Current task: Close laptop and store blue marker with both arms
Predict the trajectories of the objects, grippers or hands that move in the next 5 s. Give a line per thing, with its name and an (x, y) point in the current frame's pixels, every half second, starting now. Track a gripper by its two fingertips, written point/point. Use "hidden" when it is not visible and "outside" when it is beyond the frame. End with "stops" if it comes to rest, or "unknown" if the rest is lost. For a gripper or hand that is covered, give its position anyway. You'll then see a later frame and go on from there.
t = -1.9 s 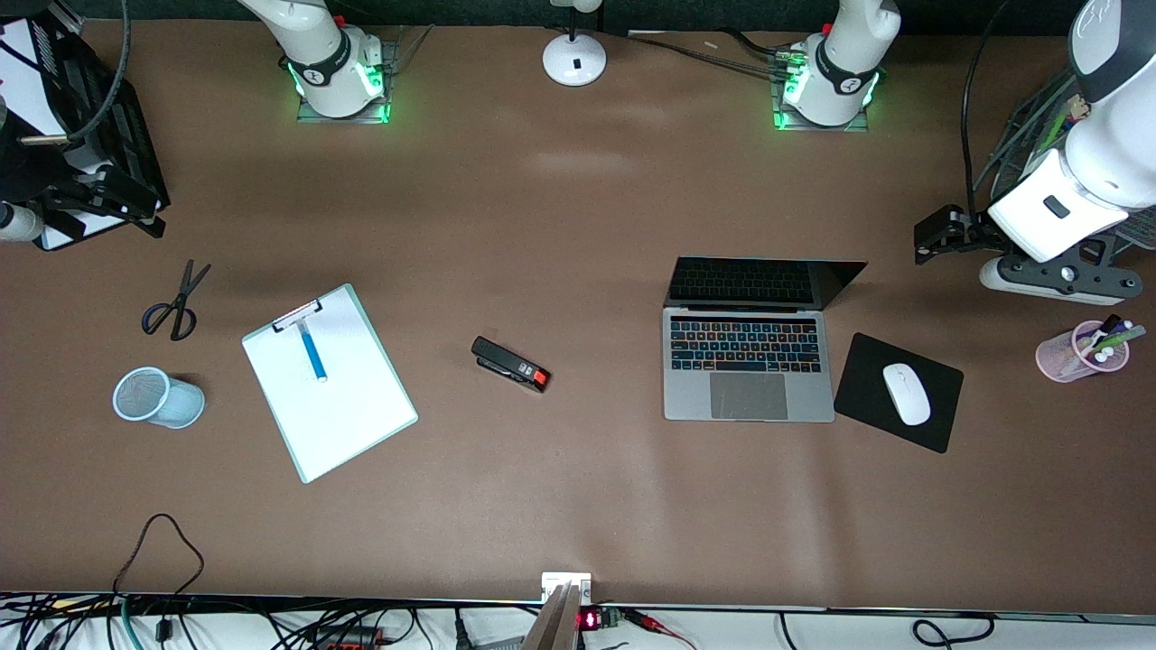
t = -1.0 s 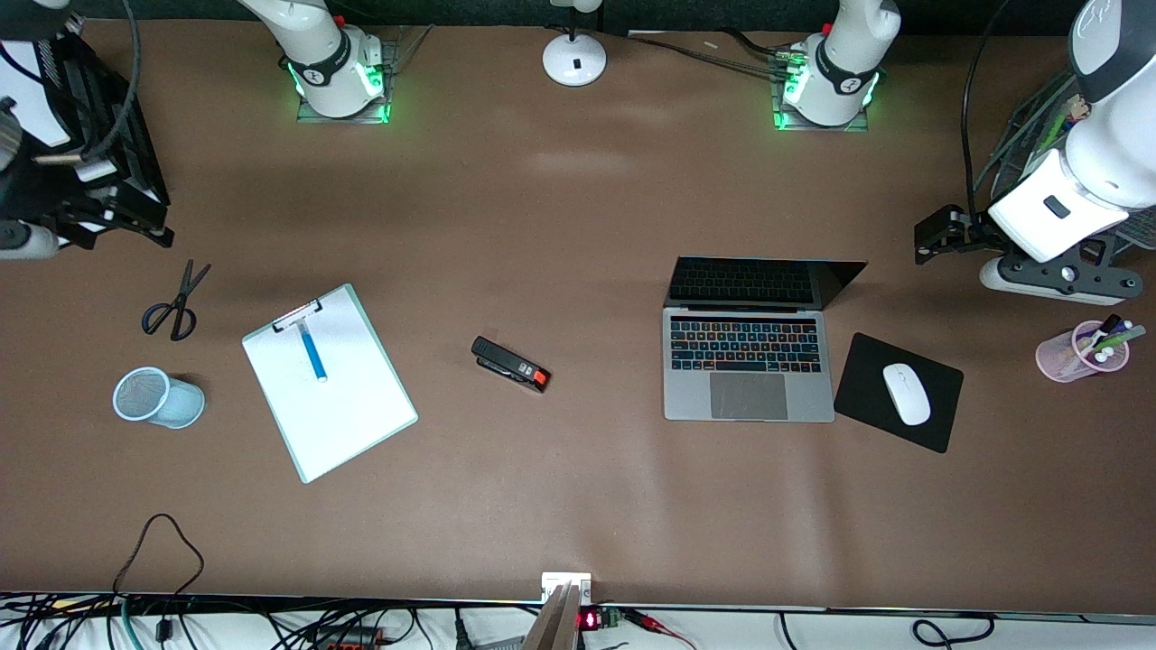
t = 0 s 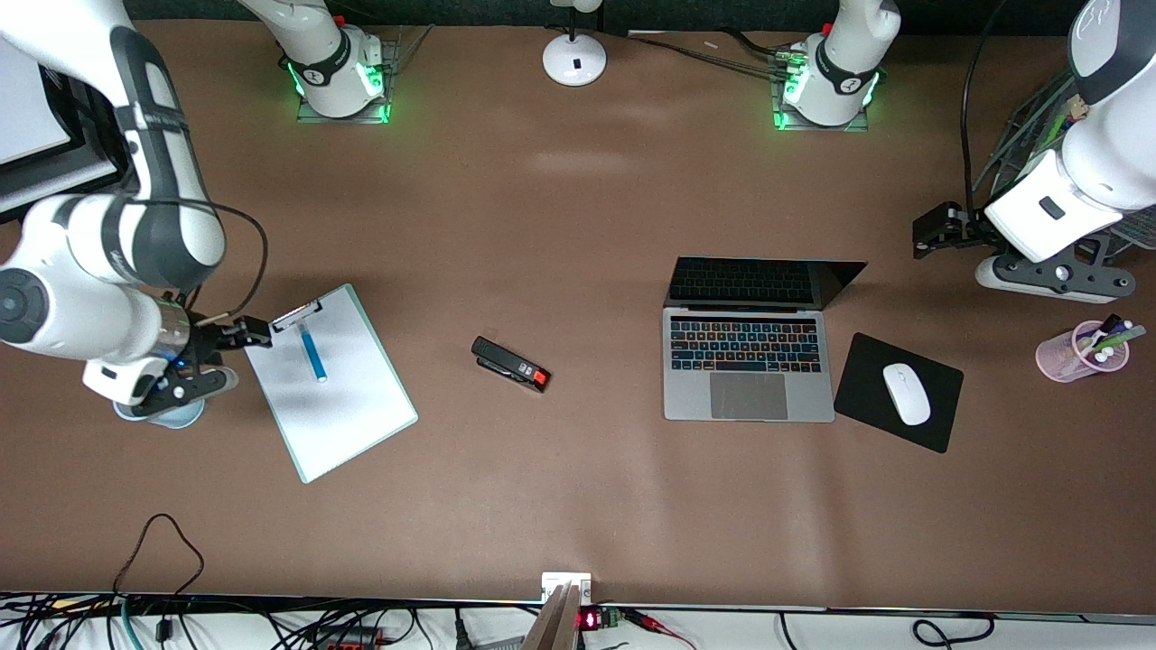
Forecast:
blue marker: (312, 350) (312, 350) (312, 350) (312, 350) (312, 350) (312, 350) (297, 354) (231, 353) (142, 348) (103, 351) (77, 357)
robot's left gripper: (918, 253)/(990, 263) (878, 240)/(946, 253) (848, 205)/(908, 219) (836, 191)/(848, 193) (802, 178)/(803, 178) (782, 194)/(783, 194) (774, 217)/(775, 217) (773, 255)/(773, 255) (784, 293)/(785, 293) (780, 325)/(781, 325) (767, 352)/(768, 352)
robot's right gripper: (219, 360)/(266, 343) (271, 391)/(304, 374) (300, 390)/(320, 378) (307, 387)/(325, 376) (310, 383)/(325, 374) (314, 381)/(322, 375) (306, 387)/(314, 382) (274, 395)/(283, 389) (221, 373)/(230, 365) (132, 359)/(140, 348) (77, 354)/(85, 342)

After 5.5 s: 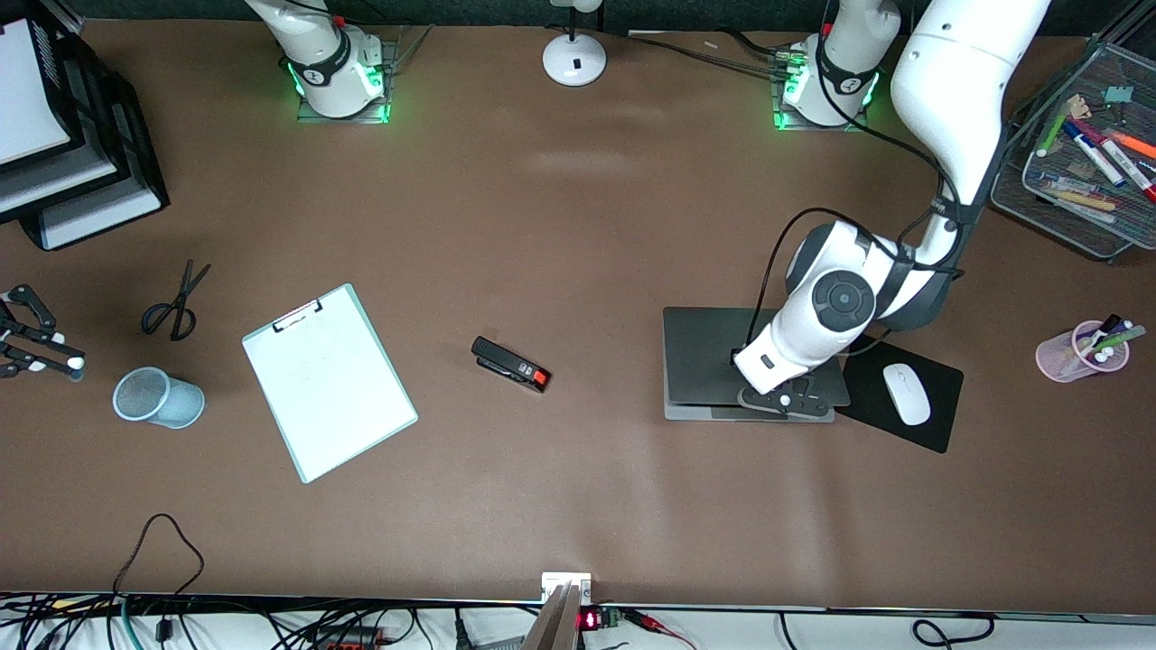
blue marker: (51, 363) (66, 376) (104, 384) (124, 392) (144, 400) (157, 404) stops
robot's left gripper: (754, 376)/(754, 376) (751, 388)/(751, 388) (748, 395)/(748, 395) (747, 394)/(747, 394) (749, 398)/(753, 399) (773, 366)/(810, 372) (797, 302)/(864, 308) (840, 275)/(910, 285) (930, 278)/(999, 277) (929, 246)/(996, 250) (929, 248)/(996, 254)
robot's right gripper: (79, 370)/(87, 359) (78, 382)/(87, 372) (115, 390)/(123, 380) (118, 387)/(125, 377) (119, 393)/(134, 371) (104, 409)/(136, 356) (53, 408)/(94, 352) (80, 398)/(128, 350) (103, 360)/(156, 325) (122, 304)/(180, 277) (140, 295)/(201, 271)

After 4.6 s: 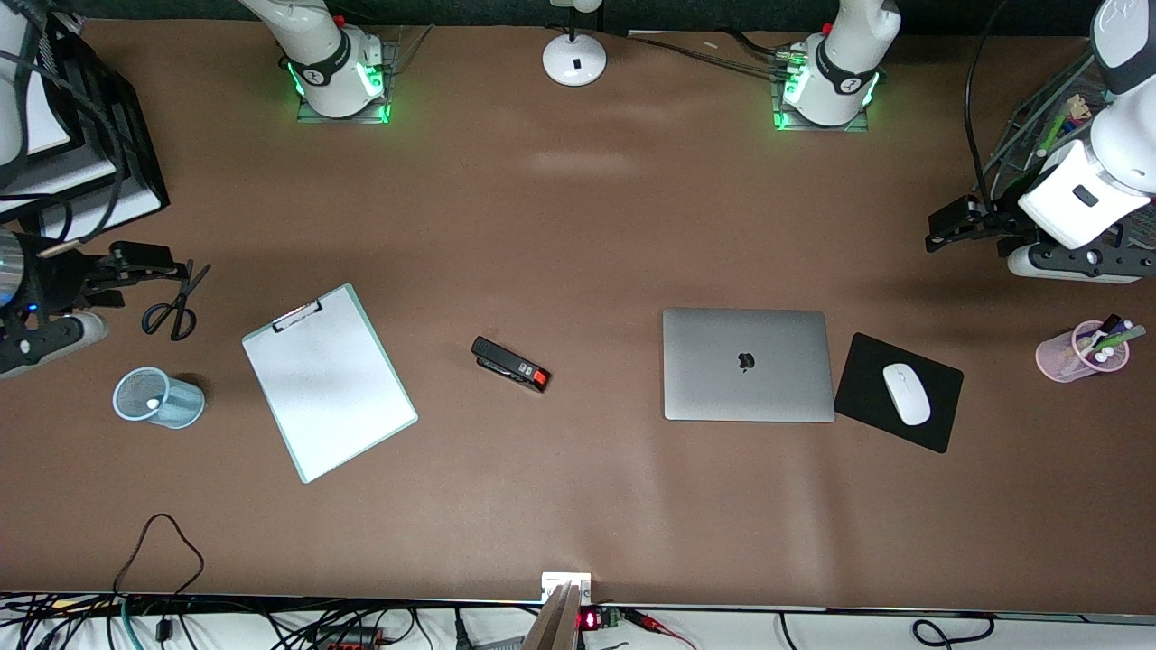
robot's right gripper: (126, 298)/(184, 274) (138, 295)/(199, 272) (118, 297)/(180, 277) (75, 298)/(144, 288) (31, 288)/(107, 288) (27, 296)/(104, 296) (29, 300)/(106, 300) (31, 300)/(108, 299) (43, 278)/(119, 279) (69, 240)/(141, 242) (70, 240)/(141, 242)

